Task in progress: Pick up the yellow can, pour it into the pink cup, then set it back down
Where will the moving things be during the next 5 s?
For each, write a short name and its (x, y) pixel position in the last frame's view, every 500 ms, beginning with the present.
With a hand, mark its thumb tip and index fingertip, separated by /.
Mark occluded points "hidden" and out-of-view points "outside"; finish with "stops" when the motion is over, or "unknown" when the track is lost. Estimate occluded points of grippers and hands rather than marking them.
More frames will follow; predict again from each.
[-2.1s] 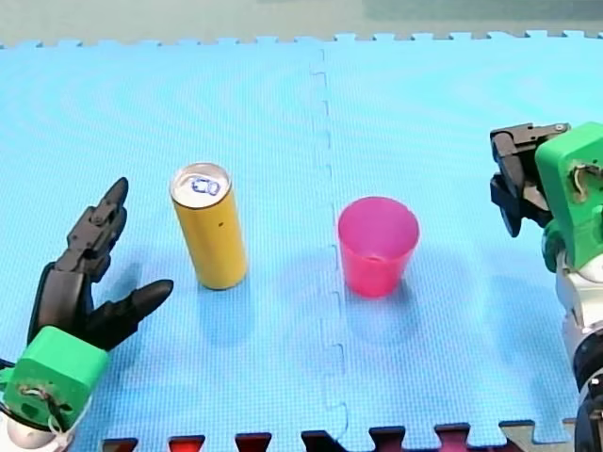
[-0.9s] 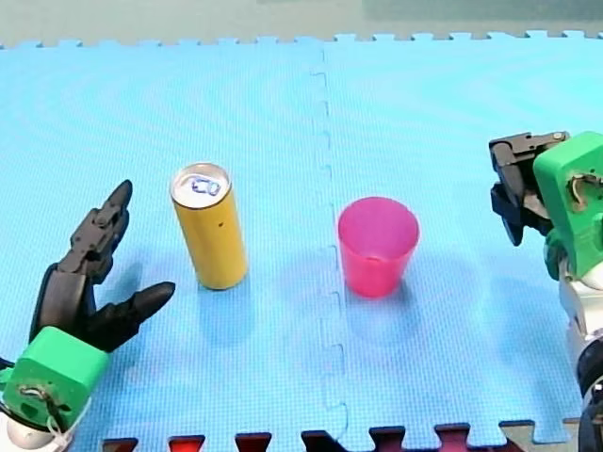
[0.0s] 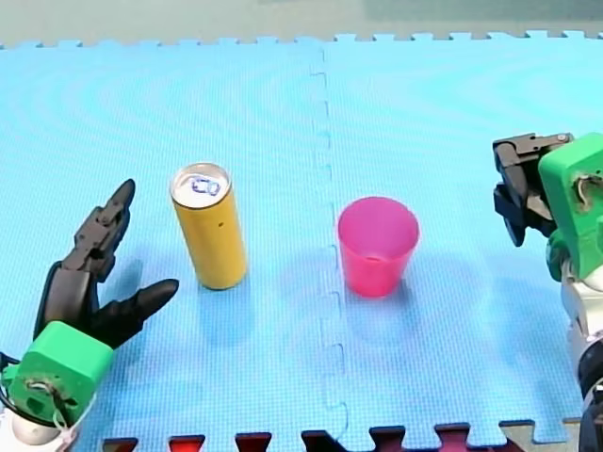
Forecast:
left hand: (176, 283)/(131, 182) (183, 266)/(140, 168) (196, 264)/(156, 162) (202, 255)/(168, 155) (205, 252)/(178, 157) (216, 252)/(188, 158) (230, 256)/(200, 161) (241, 255)/(210, 164) (243, 252)/(207, 161) (226, 239)/(188, 152) (228, 235)/(190, 149)
right hand: (518, 245)/(544, 216) (521, 239)/(546, 209) (523, 236)/(549, 207) (522, 236)/(548, 207) (524, 235)/(550, 206) (524, 235)/(551, 206) (524, 237)/(549, 208) (525, 238)/(549, 209) (528, 238)/(551, 209) (529, 236)/(553, 207) (528, 233)/(553, 204)

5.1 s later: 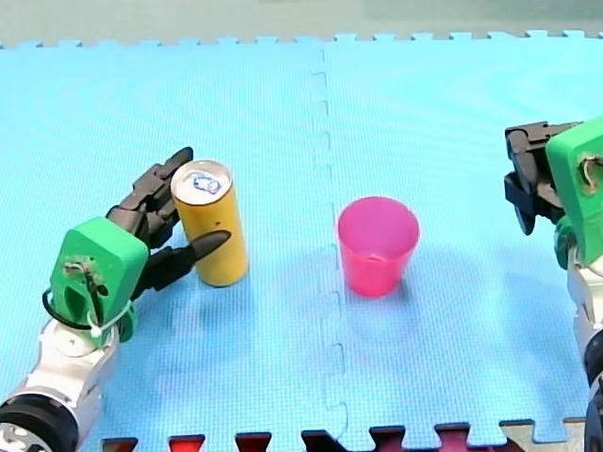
yellow can: (211, 223) (212, 223) (217, 224) (210, 218) (199, 211) (211, 183) (245, 161) (274, 151) (289, 145) (297, 145) (296, 156)
left hand: (229, 234)/(190, 149) (241, 235)/(204, 152) (248, 239)/(214, 170) (236, 231)/(203, 177) (225, 222)/(191, 171) (241, 199)/(212, 146) (278, 183)/(255, 124) (306, 179)/(287, 112) (319, 182)/(306, 102) (323, 188)/(316, 100) (314, 200)/(317, 112)
right hand: (528, 233)/(553, 203) (526, 234)/(550, 205) (526, 236)/(548, 207) (526, 236)/(548, 207) (526, 236)/(548, 207) (523, 235)/(545, 206) (517, 236)/(541, 207) (512, 238)/(537, 208) (508, 238)/(533, 209) (504, 240)/(531, 211) (504, 243)/(530, 214)

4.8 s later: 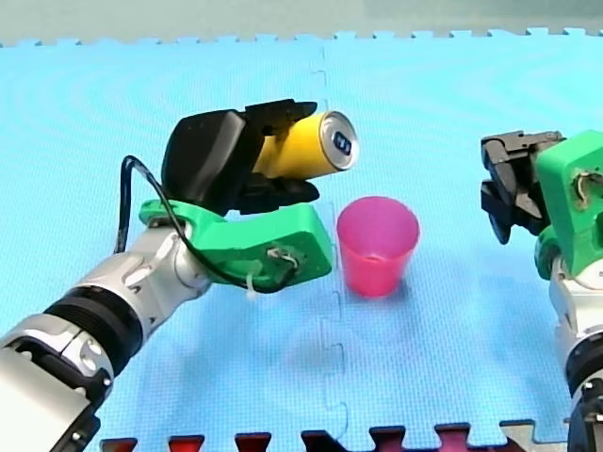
yellow can: (296, 150) (296, 165) (289, 169) (286, 171) (288, 157) (285, 150) (244, 155) (217, 171) (199, 175) (178, 192) (160, 204)
left hand: (318, 194)/(316, 105) (309, 208)/(319, 122) (301, 213)/(319, 129) (301, 214)/(319, 130) (310, 201)/(315, 113) (310, 190)/(299, 101) (284, 176)/(243, 101) (251, 183)/(206, 124) (230, 183)/(180, 138) (210, 202)/(159, 156) (193, 213)/(144, 166)
right hand: (503, 242)/(530, 213) (504, 244)/(529, 215) (505, 246)/(530, 216) (506, 245)/(530, 216) (506, 244)/(531, 215) (508, 244)/(533, 215) (511, 243)/(536, 214) (513, 242)/(539, 213) (516, 242)/(541, 213) (519, 240)/(544, 211) (521, 239)/(547, 210)

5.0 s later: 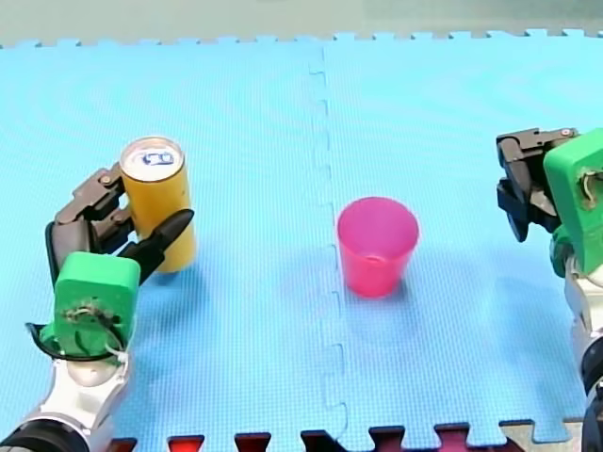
yellow can: (159, 203) (174, 215) (181, 212) (181, 207) (187, 202) (200, 199) (191, 206) (187, 209) (180, 214) (174, 217) (173, 218)
left hand: (192, 212)/(143, 166) (205, 222)/(159, 176) (209, 216)/(160, 173) (207, 209)/(157, 170) (217, 205)/(167, 162) (236, 213)/(187, 144) (237, 215)/(162, 133) (232, 208)/(153, 130) (220, 204)/(141, 133) (173, 224)/(99, 152) (164, 237)/(93, 161)
right hand: (521, 239)/(546, 210) (525, 237)/(551, 208) (528, 236)/(554, 206) (533, 234)/(558, 204) (534, 233)/(560, 203) (536, 232)/(561, 203) (538, 231)/(563, 202) (539, 231)/(564, 202) (538, 230)/(564, 201) (534, 228)/(560, 199) (529, 228)/(553, 199)

